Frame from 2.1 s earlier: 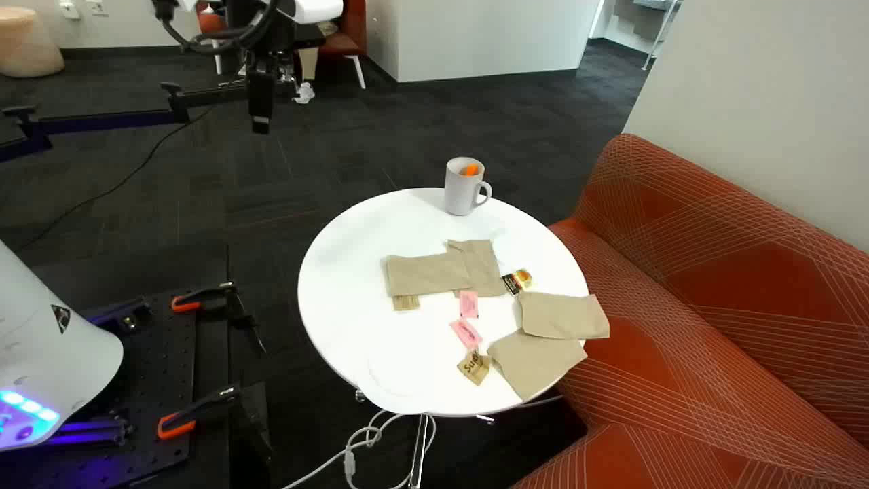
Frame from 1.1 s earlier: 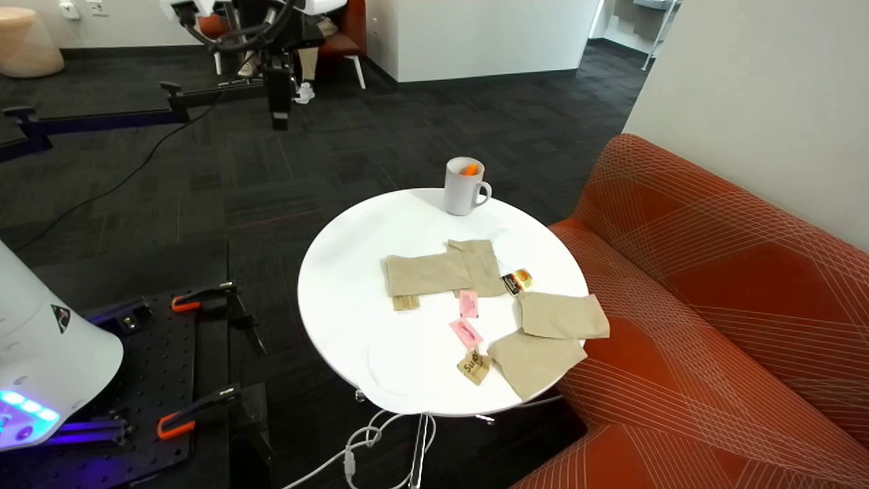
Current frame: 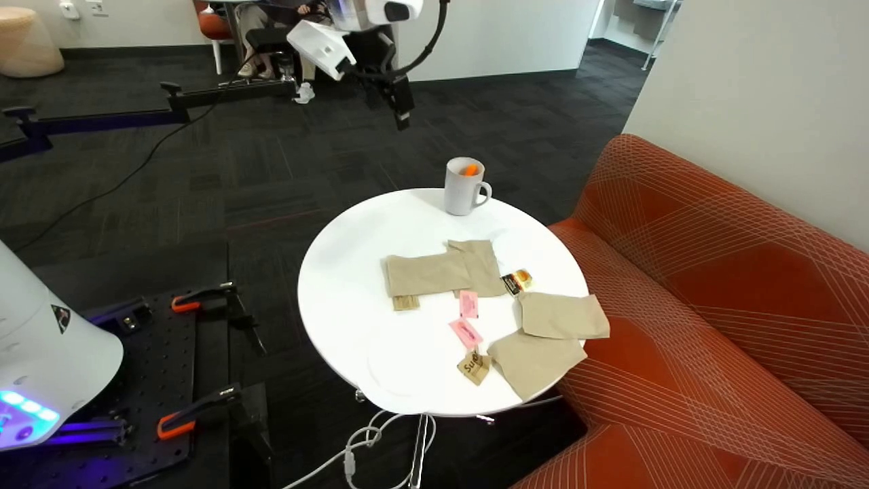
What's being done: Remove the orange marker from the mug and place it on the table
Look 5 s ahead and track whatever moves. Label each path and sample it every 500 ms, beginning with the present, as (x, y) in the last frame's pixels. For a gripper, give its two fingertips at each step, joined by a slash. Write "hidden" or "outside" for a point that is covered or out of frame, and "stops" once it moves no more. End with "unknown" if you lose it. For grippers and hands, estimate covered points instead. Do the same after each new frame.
gripper: (405, 126)/(379, 106) (419, 131)/(391, 114) (426, 132)/(398, 117) (448, 145)/(420, 131) (456, 152)/(429, 138) (467, 161)/(443, 148) (466, 162)/(458, 157) (474, 168)/(465, 163) (478, 173)/(468, 167) stops

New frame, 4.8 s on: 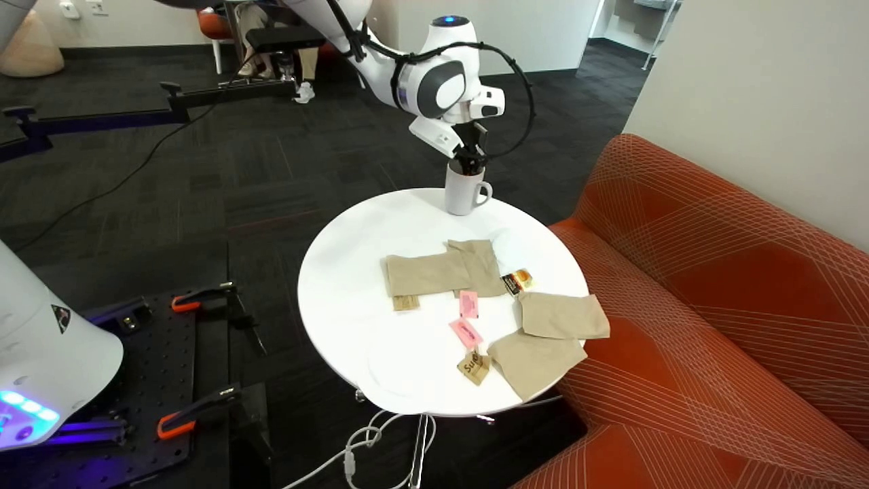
orange marker: (464, 186) (464, 178) (464, 154) (464, 122) (448, 120) (417, 150) (388, 191) (360, 233) (357, 252) stops
gripper: (474, 177)/(469, 174) (475, 169)/(470, 166) (483, 135)/(477, 132) (483, 95)/(477, 93) (462, 91)/(456, 89) (428, 135)/(422, 132) (394, 193)/(391, 189) (369, 237)/(369, 232) (371, 246)/(373, 239) (384, 241)/(389, 219) (387, 202)/(390, 175)

